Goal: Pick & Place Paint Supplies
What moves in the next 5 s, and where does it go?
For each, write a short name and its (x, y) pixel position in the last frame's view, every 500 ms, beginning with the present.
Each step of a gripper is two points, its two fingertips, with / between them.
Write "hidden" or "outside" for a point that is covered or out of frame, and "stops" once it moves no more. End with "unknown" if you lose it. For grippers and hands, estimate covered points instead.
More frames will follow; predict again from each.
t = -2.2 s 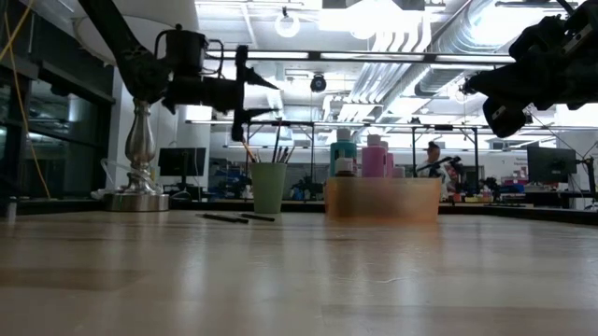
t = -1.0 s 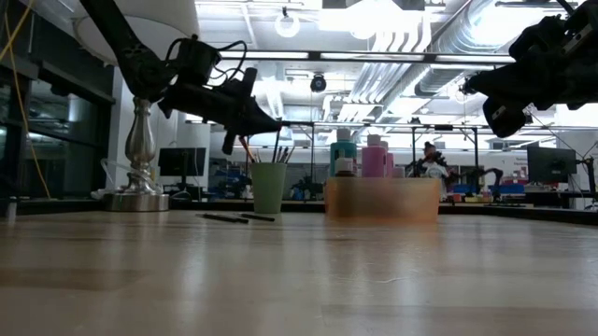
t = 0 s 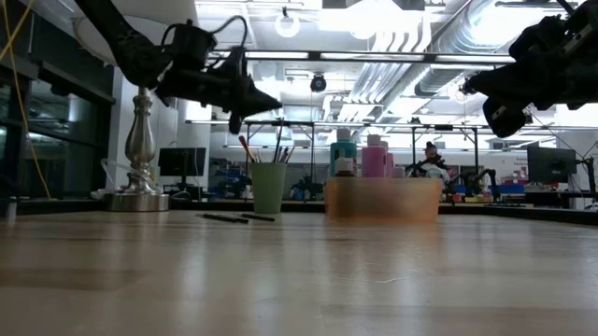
dark paintbrush: (274, 159) (274, 159) (273, 164) (272, 169) (271, 175) stops
robot's left gripper: (282, 104)/(282, 104) (274, 130)/(274, 130) (287, 131)/(287, 131) (283, 132)/(283, 132) (284, 123)/(284, 123) (245, 126)/(245, 126) (226, 144)/(226, 144) (199, 164)/(188, 164) (195, 193)/(180, 194) (207, 197)/(192, 197) (210, 206)/(191, 207)

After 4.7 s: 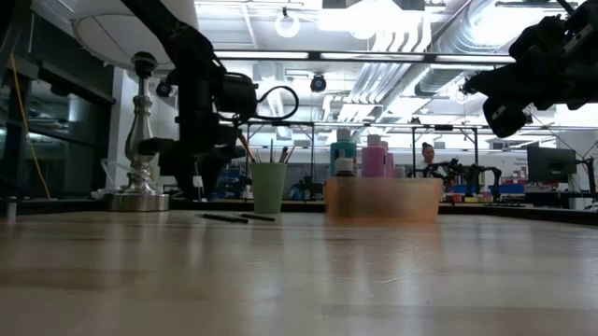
black paintbrush: (216, 217) (216, 217) (216, 217) (216, 217) (216, 217) (216, 217) (230, 216) (238, 201) (269, 148) (305, 93) (326, 72)
black paintbrush: (227, 218) (227, 218) (227, 218) (227, 218) (228, 218) (228, 218) (246, 217) (260, 216) stops
black paintbrush: (257, 217) (257, 217) (257, 217) (257, 217) (257, 217) (257, 217) (265, 216) (269, 214) stops
robot's left gripper: (208, 199)/(192, 200) (213, 211)/(195, 212) (206, 216)/(188, 218) (198, 218)/(187, 218) (197, 218)/(189, 219) (197, 219)/(190, 219) (192, 219)/(192, 219) (182, 210)/(182, 210) (235, 154)/(235, 154) (284, 99)/(284, 99) (297, 89)/(297, 89)

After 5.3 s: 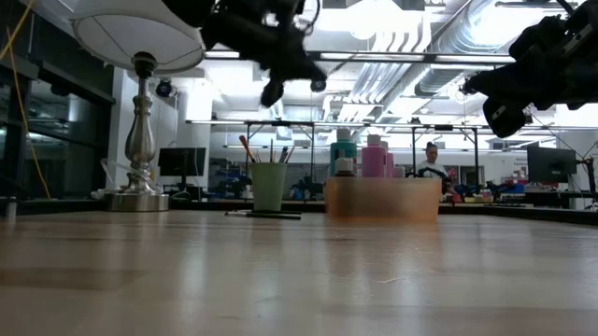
black paintbrush: (341, 64) (338, 66) (334, 67) (331, 68) (323, 60) (326, 67) (292, 103) (262, 120) (261, 125) (259, 148) (261, 165)
robot's left gripper: (324, 77)/(324, 77) (358, 39)/(358, 39) (354, 58)/(354, 58) (338, 77)/(338, 77) (327, 68)/(327, 68) (326, 81)/(326, 81) (267, 111)/(267, 111) (238, 105)/(238, 105) (242, 104)/(242, 104) (244, 127)/(244, 127) (248, 129)/(241, 134)

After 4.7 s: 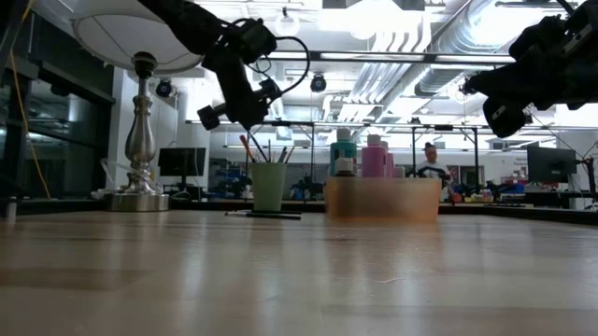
black paintbrush: (260, 150) (263, 175) stops
robot's left gripper: (246, 130)/(245, 130) (251, 125)/(241, 133) (232, 105)/(232, 111) (223, 146)/(217, 148) (222, 185)/(209, 190) (231, 195)/(220, 200) (227, 207)/(214, 212) (230, 211)/(218, 215) (226, 213)/(219, 215) (223, 216)/(217, 217) (222, 216)/(217, 217)

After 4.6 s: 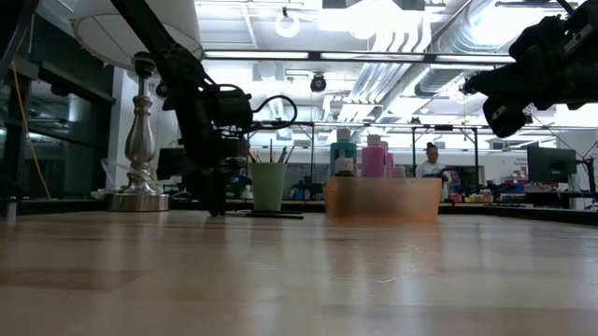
black paintbrush: (263, 216) (263, 216) (263, 216) (263, 213) (260, 199) (257, 185) (257, 162) (263, 127) (266, 109) (266, 102) (267, 96)
robot's left gripper: (222, 216)/(217, 217) (222, 216)/(217, 217) (223, 217)/(218, 218) (214, 219)/(209, 219) (211, 220)/(210, 220) (205, 201)/(205, 201) (208, 162)/(208, 162) (213, 139)/(213, 139) (226, 107)/(226, 107) stops

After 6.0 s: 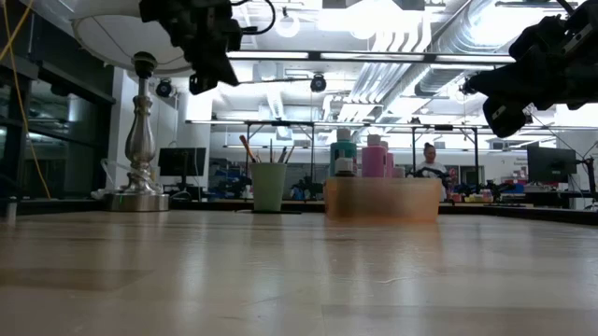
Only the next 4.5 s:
black paintbrush: (274, 80) (281, 81) (305, 81) (315, 91) (301, 103) (274, 114) (254, 125) (248, 141) (252, 159) (256, 166)
robot's left gripper: (236, 84)/(236, 84) (249, 82)/(249, 82) (292, 70)/(292, 70) (287, 95)/(287, 95) (258, 106)/(258, 106) (235, 102)/(235, 102) (225, 108)/(225, 108) (224, 119)/(224, 119) (238, 120)/(232, 124) (249, 104)/(246, 112)

